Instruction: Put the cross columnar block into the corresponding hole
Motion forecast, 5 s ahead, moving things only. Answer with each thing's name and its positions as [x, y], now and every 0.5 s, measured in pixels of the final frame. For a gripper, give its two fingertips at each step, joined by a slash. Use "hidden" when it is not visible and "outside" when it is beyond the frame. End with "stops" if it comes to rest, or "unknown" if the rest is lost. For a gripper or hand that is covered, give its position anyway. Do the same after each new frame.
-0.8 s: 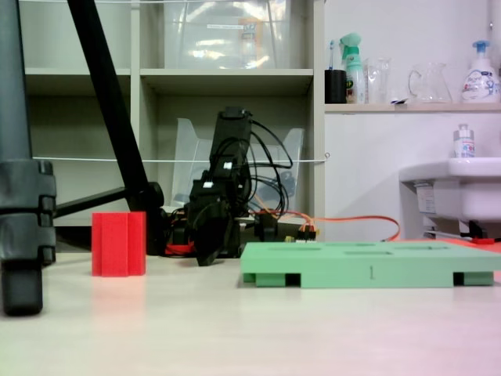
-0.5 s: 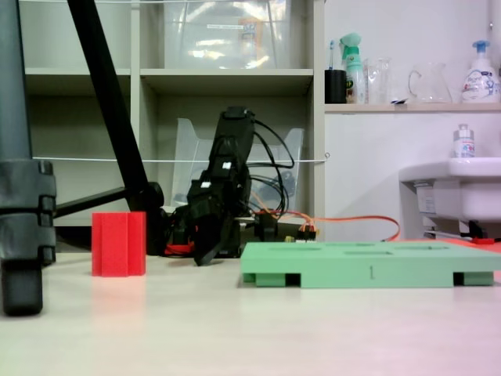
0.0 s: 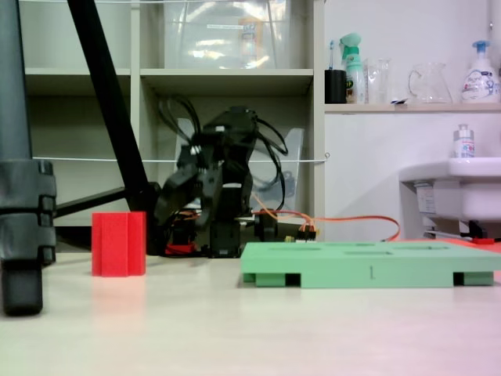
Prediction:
red cross-shaped block: [119, 244] [119, 244] [119, 244] [119, 244] [122, 243] [131, 242] [139, 239] [234, 165] [339, 176] [403, 201] [418, 212]
gripper: [161, 230]/[188, 234] [131, 156]/[172, 158] [97, 203]/[148, 206] [93, 217]/[146, 220] [89, 228]/[143, 231] [102, 237]/[145, 238] [116, 226]/[157, 226] [193, 151]/[238, 148] [325, 176]/[369, 166] [381, 195]/[423, 182] [396, 209]/[437, 194]

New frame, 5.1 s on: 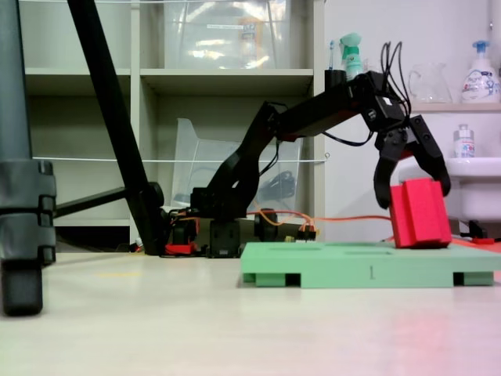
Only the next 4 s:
red cross-shaped block: [420, 214] [421, 219] [421, 231] [421, 244] stops
gripper: [395, 210]/[437, 194] [400, 216]/[441, 201] [399, 228]/[442, 215] [391, 227]/[443, 210] [318, 77]/[347, 98] [203, 137]/[205, 165] [218, 228]/[219, 249] [227, 246]/[227, 269] [226, 247]/[226, 269]

